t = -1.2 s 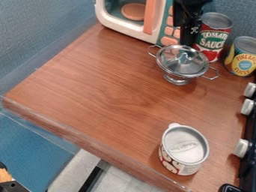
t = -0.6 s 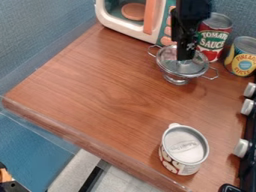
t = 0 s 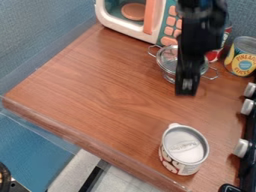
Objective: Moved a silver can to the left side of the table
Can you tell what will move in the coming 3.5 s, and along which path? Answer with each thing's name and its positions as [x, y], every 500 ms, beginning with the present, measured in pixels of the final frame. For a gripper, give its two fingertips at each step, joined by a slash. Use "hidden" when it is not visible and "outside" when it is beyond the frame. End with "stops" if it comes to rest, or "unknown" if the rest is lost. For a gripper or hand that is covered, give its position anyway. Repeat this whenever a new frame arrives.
short silver can: [184, 150] [184, 150] [184, 150] [170, 139] [157, 129] [140, 116] [110, 96] [93, 83]
black robot gripper: [185, 95]/[184, 92] [189, 160]/[191, 155] [195, 176]/[198, 170] [184, 163]/[187, 158] [172, 150]/[175, 145] [157, 136]/[160, 131] [126, 114]/[128, 110] [109, 96]/[111, 92]

